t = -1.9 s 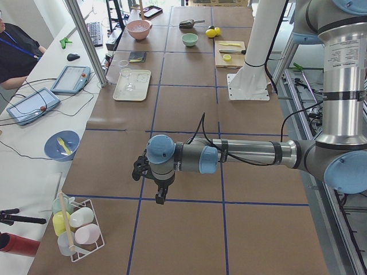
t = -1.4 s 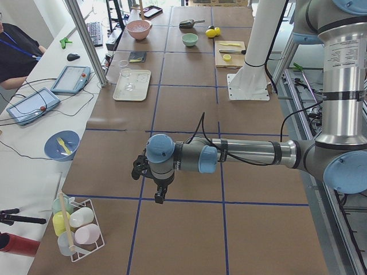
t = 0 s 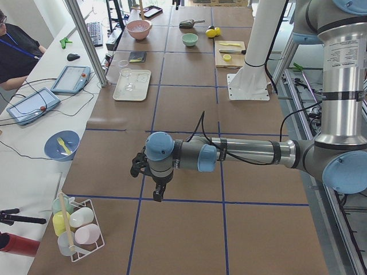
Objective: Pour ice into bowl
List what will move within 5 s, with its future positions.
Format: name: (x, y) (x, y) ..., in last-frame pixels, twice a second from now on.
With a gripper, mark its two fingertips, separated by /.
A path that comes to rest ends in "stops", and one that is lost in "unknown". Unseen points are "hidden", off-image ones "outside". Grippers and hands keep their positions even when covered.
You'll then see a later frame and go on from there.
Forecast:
green bowl: (190, 40) (190, 40) (190, 40) (188, 40) (186, 41) (180, 53) (178, 73) (178, 94) (178, 98) (179, 99) (180, 101)
robot's left gripper: (161, 197)/(167, 177) (160, 196)/(167, 176) (160, 196)/(167, 176) (160, 196)/(167, 176) (160, 196)/(167, 176) (160, 196)/(167, 176) (160, 196)/(167, 176) (160, 196)/(167, 176) (160, 196)/(167, 176) (160, 195)/(166, 175) (154, 189)/(162, 170)
robot's right gripper: (177, 8)/(173, 4) (182, 24)/(178, 20) (185, 36)/(182, 32) (185, 38)/(183, 36) (183, 36)/(183, 36) (178, 47)/(178, 47) (177, 66)/(177, 66) (177, 87)/(177, 87) (180, 93)/(180, 91) (173, 85)/(174, 77) (160, 53)/(160, 46)

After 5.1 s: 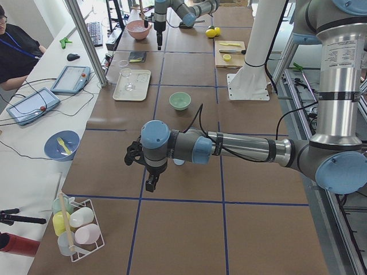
robot's left gripper: (153, 188)/(161, 169) (140, 176)/(152, 158) (129, 159)/(144, 145) (132, 143)/(145, 128) (151, 144)/(159, 130) (171, 149)/(175, 135) (180, 158)/(182, 143) (184, 162)/(185, 147) (183, 163)/(185, 149) (182, 163)/(183, 149) (176, 167)/(177, 153)
robot's right gripper: (159, 49)/(158, 42) (158, 19)/(154, 14) (170, 6)/(166, 1) (175, 3)/outside stops

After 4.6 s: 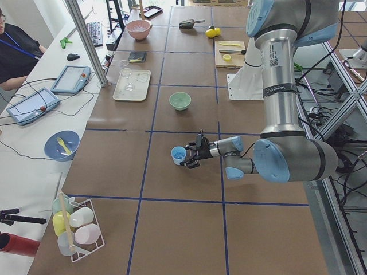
light blue cup: (179, 156) (178, 156) (177, 156) (176, 156) (175, 143) (173, 130) (171, 121) (167, 112) (165, 103) (167, 103) (170, 103)
robot's left gripper: (180, 164)/(182, 150) (175, 167)/(175, 153) (173, 166)/(174, 152) (172, 165)/(173, 153) (172, 162)/(173, 152) (169, 139)/(173, 132) (164, 121)/(169, 117) (161, 112)/(167, 111) (158, 103)/(163, 107) (162, 100)/(166, 106) (165, 98)/(168, 107)

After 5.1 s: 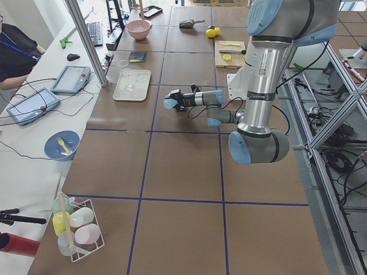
light blue cup: (170, 103) (171, 101) (172, 100) (172, 98) (172, 93) (173, 93) (172, 98) (172, 104) (171, 118) (169, 136) (168, 152)
robot's left gripper: (165, 98)/(168, 107) (166, 96)/(168, 106) (167, 95)/(169, 105) (167, 94)/(169, 105) (168, 90)/(169, 100) (168, 85)/(171, 92) (169, 89)/(175, 87) (169, 106)/(173, 99) (165, 132)/(168, 123) (165, 154)/(165, 144) (164, 161)/(164, 150)

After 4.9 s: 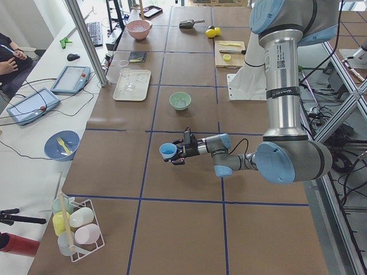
robot's left gripper: (164, 160)/(164, 150) (164, 162)/(164, 152) (165, 164)/(165, 151) (165, 163)/(165, 149) (164, 152)/(165, 138) (151, 145)/(156, 133) (130, 159)/(141, 149) (113, 173)/(123, 159) (138, 194)/(147, 174) (150, 204)/(157, 184) (150, 203)/(156, 182)
robot's right gripper: (176, 3)/outside (176, 3)/outside (176, 3)/outside (176, 3)/outside (176, 3)/outside (174, 2)/outside (171, 2)/outside (169, 8)/(164, 3) (168, 17)/(163, 13) (169, 30)/(165, 27) (174, 49)/(171, 45)

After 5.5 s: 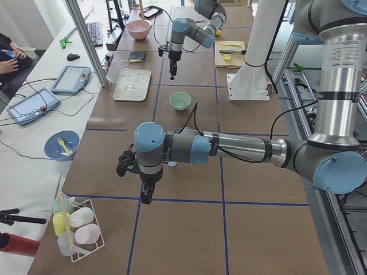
green bowl: (180, 101) (180, 101) (180, 101) (180, 101) (177, 93) (168, 68) (169, 49) (176, 39) (184, 37) stops
robot's right gripper: (172, 78)/(170, 72) (175, 93)/(174, 85) (178, 95)/(177, 90) (179, 93)/(179, 93) (176, 86)/(176, 86) (167, 62)/(167, 62) (166, 42)/(166, 41) (176, 33)/(176, 32) (183, 31)/(183, 31) stops

